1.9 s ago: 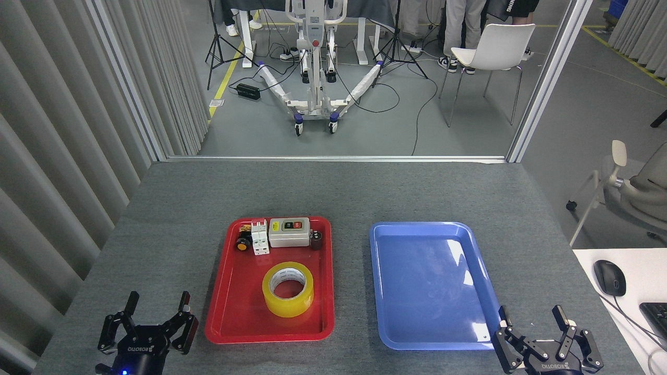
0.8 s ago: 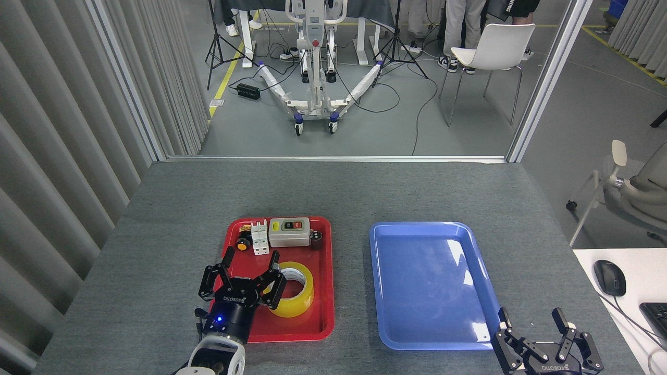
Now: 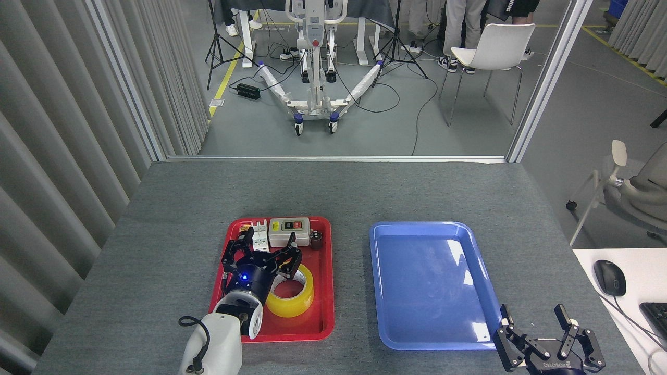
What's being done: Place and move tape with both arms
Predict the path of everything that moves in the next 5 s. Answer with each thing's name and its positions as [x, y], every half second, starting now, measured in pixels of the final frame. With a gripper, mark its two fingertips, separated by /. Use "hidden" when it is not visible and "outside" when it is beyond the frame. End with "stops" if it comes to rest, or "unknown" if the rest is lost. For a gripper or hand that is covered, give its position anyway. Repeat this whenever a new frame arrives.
yellow tape roll: [288, 290] [288, 290] [288, 290] [288, 290] [288, 290] [283, 288] [276, 269] [287, 251] [330, 308] [365, 343] [368, 349]
robot's left gripper: [257, 227]/[295, 232] [252, 264]/[290, 266] [246, 279]/[284, 279] [253, 277]/[290, 277] [263, 281]/[279, 282] [262, 279]/[269, 280] [254, 266]/[257, 265] [278, 251]/[279, 250] [330, 307]/[330, 306] [363, 343]/[363, 343] [365, 348]/[366, 348]
robot's right gripper: [554, 306]/[504, 307] [553, 308]/[503, 309] [552, 310]/[502, 310] [552, 308]/[503, 309] [549, 307]/[500, 308] [548, 307]/[499, 307] [548, 306]/[500, 305] [546, 306]/[498, 307] [537, 294]/[494, 300] [498, 308]/[479, 332] [466, 321]/[454, 357]

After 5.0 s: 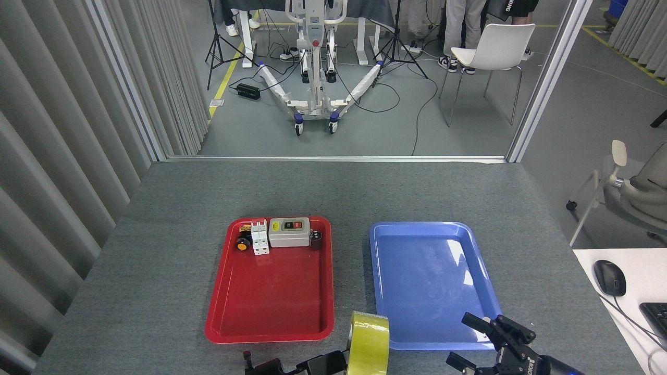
yellow tape roll: [368, 349] [366, 353] [364, 353] [363, 352] [361, 351] [361, 350] [361, 353] [378, 329] [431, 266] [445, 261] [450, 273]
robot's left gripper: [365, 348]/[365, 348] [364, 351]/[365, 351] [362, 352]/[362, 352] [361, 351]/[361, 351] [360, 350]/[360, 350] [344, 348]/[347, 345] [330, 343]/[331, 346] [265, 298]/[279, 297] [197, 306]/[234, 305] [211, 291]/[256, 294] [243, 277]/[286, 286]
robot's right gripper: [462, 319]/[449, 356] [406, 311]/[395, 354] [378, 309]/[368, 354] [358, 314]/[351, 339] [352, 319]/[348, 333] [354, 319]/[350, 331] [354, 323]/[351, 336] [380, 300]/[375, 310] [453, 263]/[445, 262] [463, 267]/[454, 263] [471, 281]/[460, 277]

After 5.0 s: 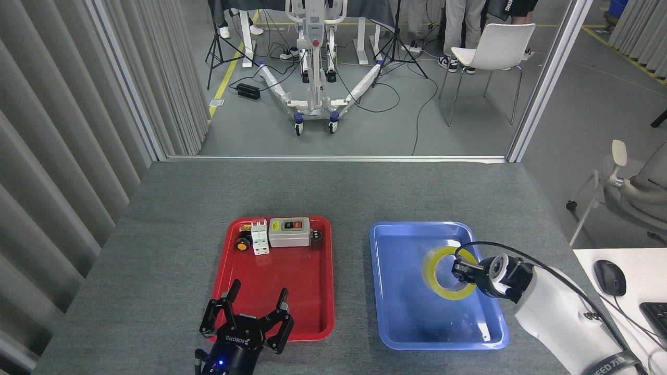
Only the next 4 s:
yellow tape roll: [450, 273] [437, 277] [429, 278] stops
robot's left gripper: [243, 277]/[286, 286] [228, 274]/[273, 277] [233, 274]/[277, 278] [227, 280]/[272, 282] [228, 276]/[273, 278] [229, 269]/[274, 272] [229, 267]/[274, 270] [229, 268]/[274, 271] [225, 274]/[270, 278]
robot's right gripper: [471, 281]/[460, 277] [459, 285]/[445, 280] [454, 287]/[438, 281] [461, 279]/[437, 272] [505, 249]/[466, 247] [522, 270]/[480, 273] [530, 265]/[486, 267] [545, 290]/[498, 289] [548, 288]/[501, 287]

